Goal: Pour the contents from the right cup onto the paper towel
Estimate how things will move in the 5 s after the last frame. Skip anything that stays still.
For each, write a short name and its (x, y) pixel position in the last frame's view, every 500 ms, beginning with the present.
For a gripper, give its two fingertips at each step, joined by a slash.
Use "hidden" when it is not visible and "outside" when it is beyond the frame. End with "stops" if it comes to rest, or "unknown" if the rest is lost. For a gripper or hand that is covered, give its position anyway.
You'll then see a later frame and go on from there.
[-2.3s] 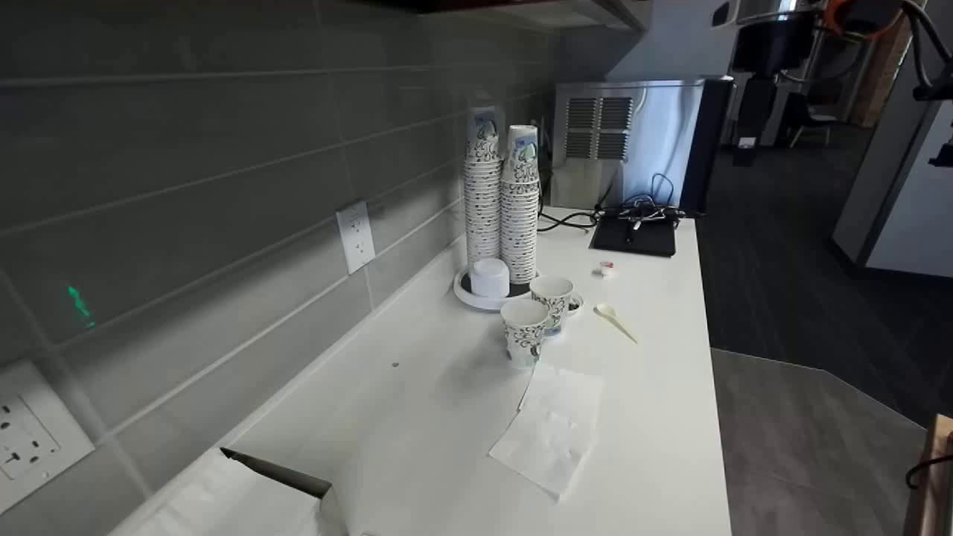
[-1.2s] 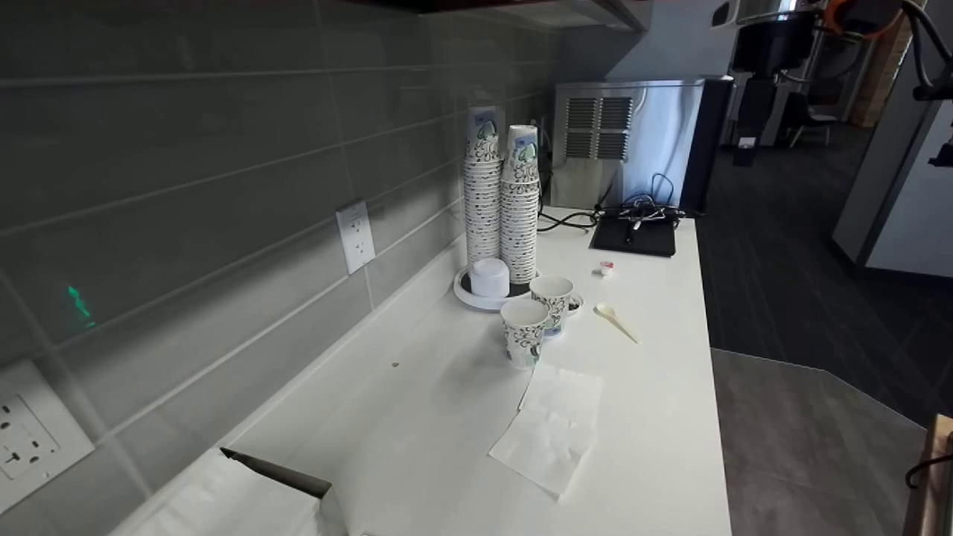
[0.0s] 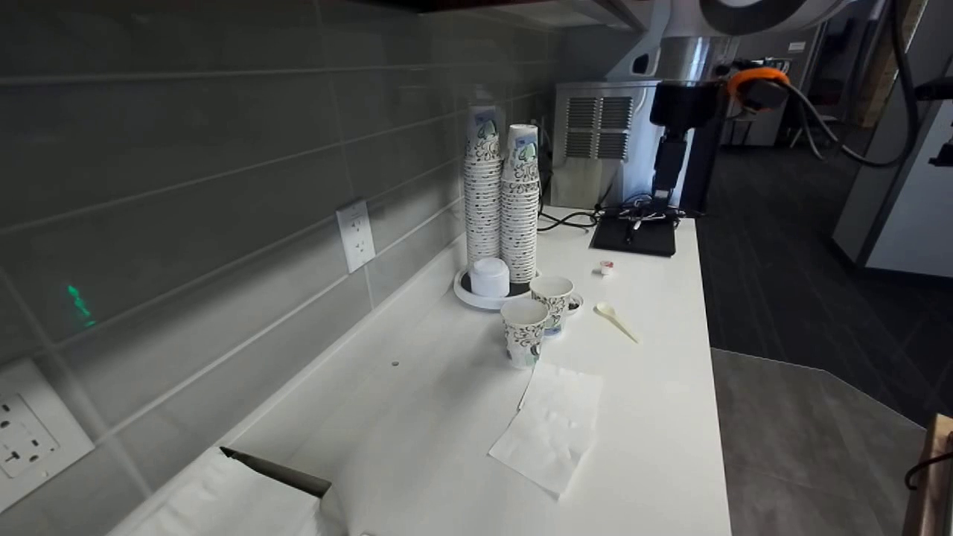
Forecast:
patterned paper cup: (551, 305) (551, 305) (551, 305) (551, 305) (551, 305) (551, 305) (549, 306) (546, 306) (546, 289) (549, 272) (542, 264)
gripper: (659, 194)/(656, 212) (624, 238)/(638, 260) (591, 250)/(610, 275) (585, 253)/(606, 277) (565, 276)/(591, 299) (553, 292)/(575, 311) (555, 303)/(563, 310) (557, 306)/(558, 306) (556, 293)/(557, 294) (559, 270)/(560, 271) (551, 252)/(552, 254)

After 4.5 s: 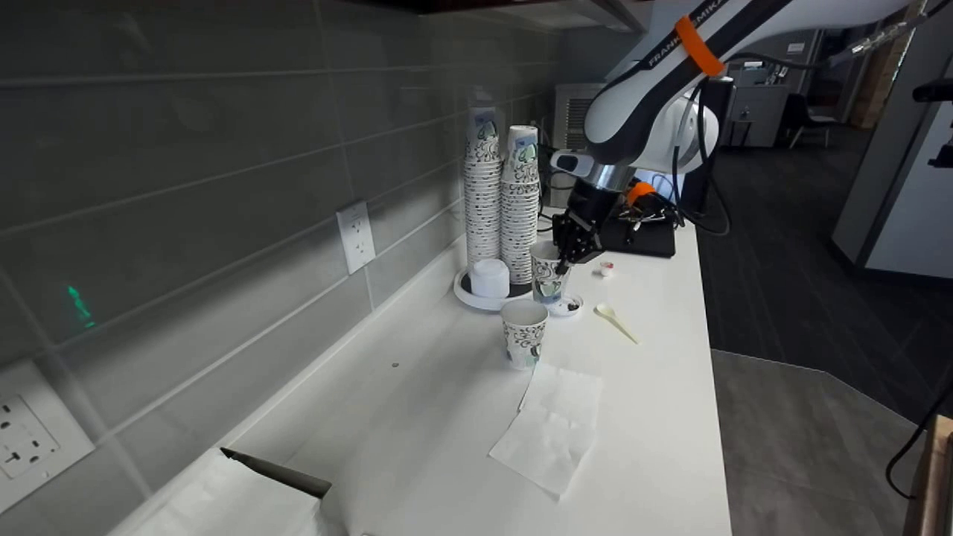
patterned paper cup: (549, 272) (542, 264) (535, 256) (558, 287) (582, 319) (578, 327) (572, 334) (559, 341) (557, 346) (555, 367) (547, 384)
gripper: (560, 272)/(561, 273) (552, 252)/(553, 254) (550, 258)/(552, 260) (575, 284)/(577, 286) (611, 313)/(613, 315) (625, 310)/(628, 311) (595, 319)/(598, 319) (576, 323)/(577, 322) (573, 325)/(575, 324) (578, 355)/(580, 354) (565, 366)/(566, 365)

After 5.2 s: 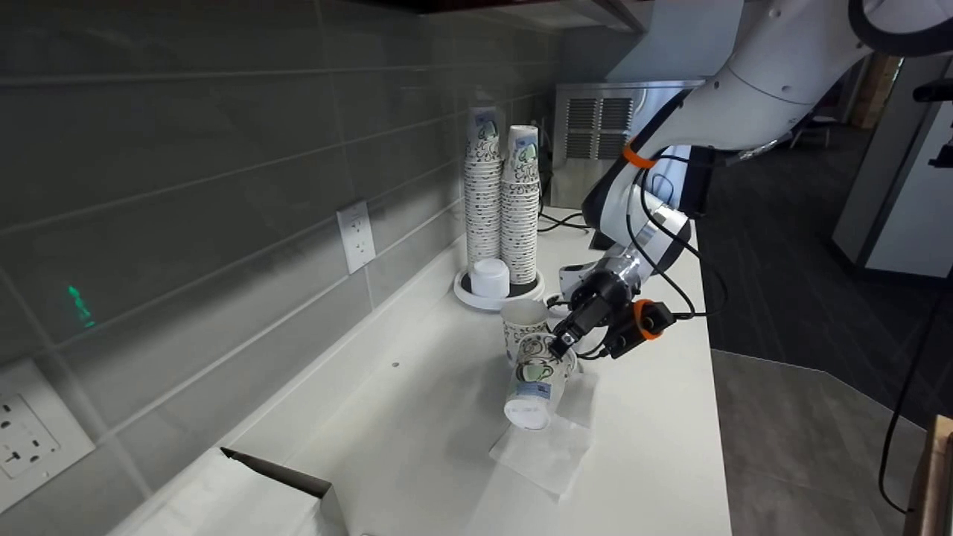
patterned paper cup: (538, 380) (535, 369) (538, 358) (543, 354) (543, 354) (542, 354) (548, 351) (570, 340) (593, 328) (623, 305) (633, 287)
dark coffee beans: hidden hidden hidden (555, 399) (562, 402) (570, 404) stops
gripper: (557, 359)/(559, 358) (553, 347)/(555, 345) (559, 335)/(561, 334) (565, 332)/(567, 330) (564, 331)/(565, 329) (563, 331)/(565, 329) (563, 334)/(564, 332) (571, 335)/(572, 333) (596, 316)/(596, 316) (626, 285)/(626, 285) (636, 277)/(636, 277)

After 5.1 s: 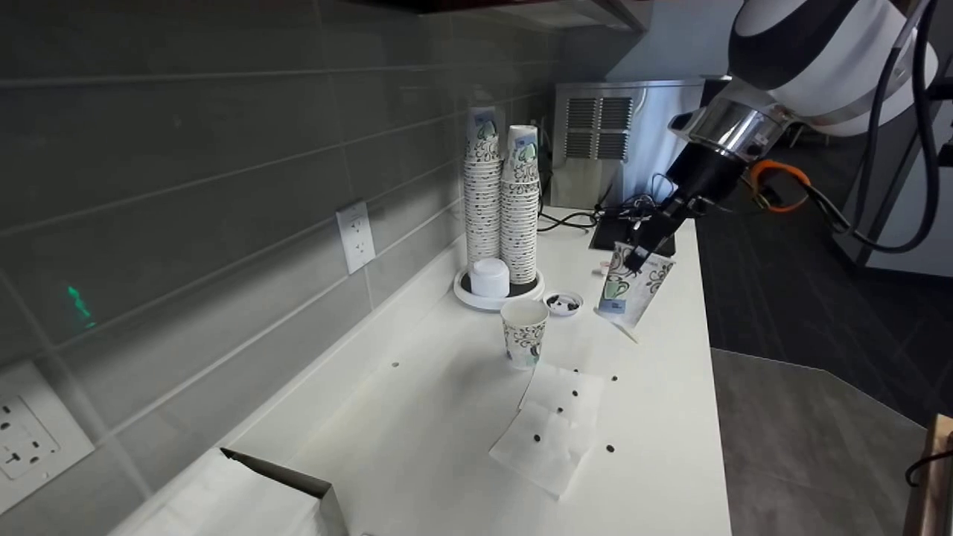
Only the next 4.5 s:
patterned paper cup: (633, 284) (633, 272) (631, 265) (594, 273) (578, 284) (565, 296) (556, 302) stops
gripper: (632, 269)/(632, 269) (625, 263)/(624, 264) (621, 262)/(620, 263) (583, 268)/(582, 269) (565, 283)/(564, 284) (554, 293)/(553, 294) (545, 297)/(544, 298) (546, 290)/(536, 300) (571, 260)/(552, 279) (636, 277)/(620, 299)

